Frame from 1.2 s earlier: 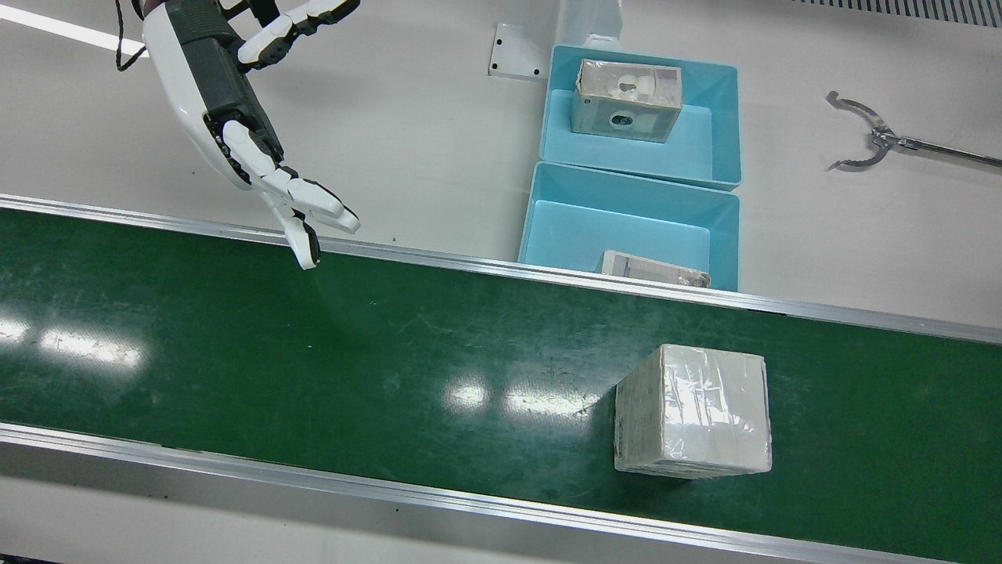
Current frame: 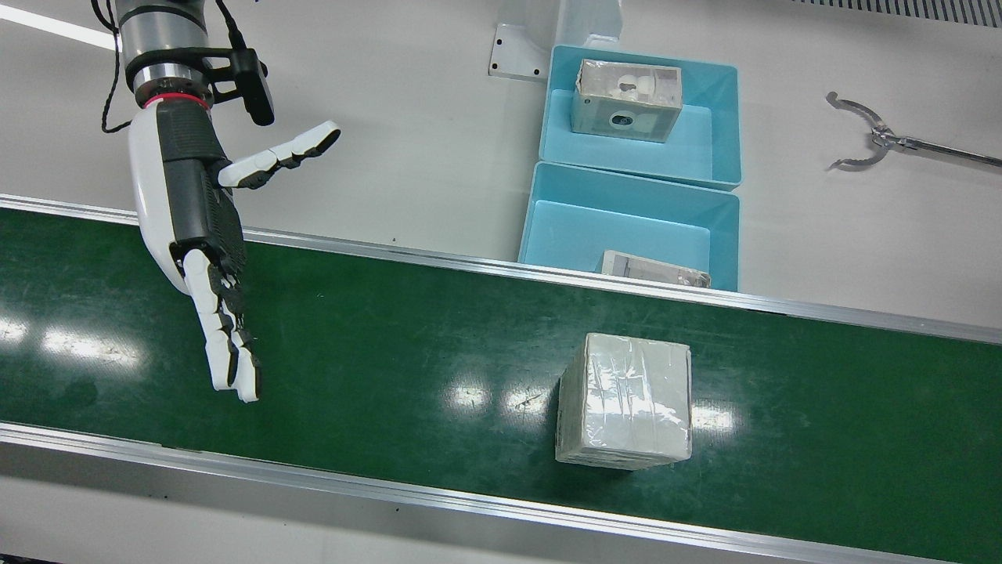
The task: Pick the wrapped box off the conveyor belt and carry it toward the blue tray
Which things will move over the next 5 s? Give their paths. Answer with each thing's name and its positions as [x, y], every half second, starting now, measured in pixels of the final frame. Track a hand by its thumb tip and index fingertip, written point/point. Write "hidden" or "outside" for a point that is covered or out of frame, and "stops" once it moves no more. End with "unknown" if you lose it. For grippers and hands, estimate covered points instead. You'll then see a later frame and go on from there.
plastic-wrapped box: [625, 401] [579, 394] [540, 389] [502, 384] [463, 380] [482, 306] [505, 227] [528, 147] [597, 114] [667, 80] [675, 111]
robot hand: [337, 128]/[252, 396] [433, 200]/[354, 455] [460, 229]/[377, 472] [472, 249]/[385, 481] [484, 269]/[392, 490] [491, 210]/[435, 410] [497, 144]/[482, 324] [503, 78]/[528, 237] [562, 45]/[592, 192] [621, 11]/[657, 147] [580, 0]/[603, 158]

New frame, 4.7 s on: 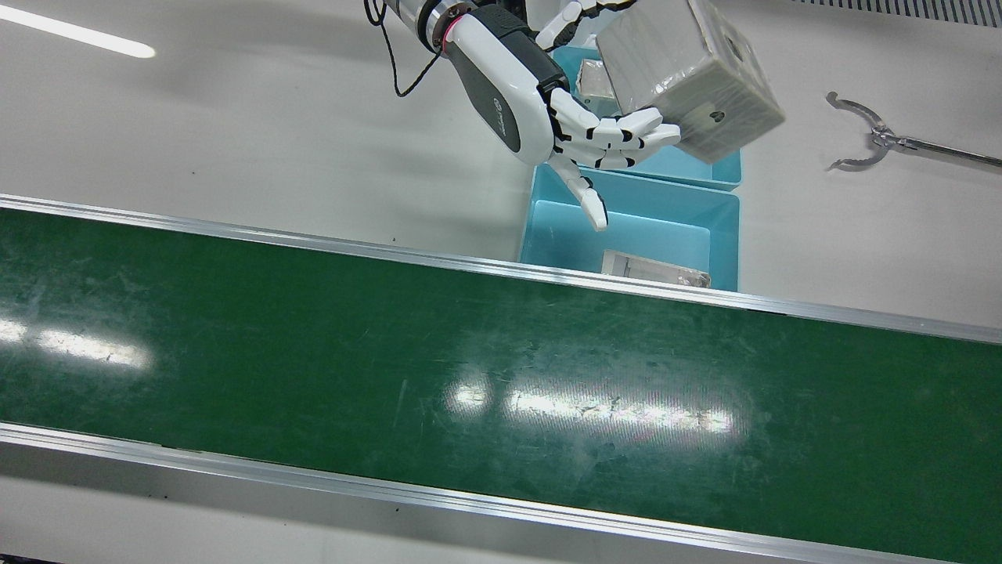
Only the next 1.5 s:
plastic-wrapped box: [690, 69] [667, 132] [644, 194] [628, 240]
robot hand: [640, 0]/[678, 132] [551, 0]/[566, 171] [461, 0]/[454, 210] [396, 0]/[373, 238]

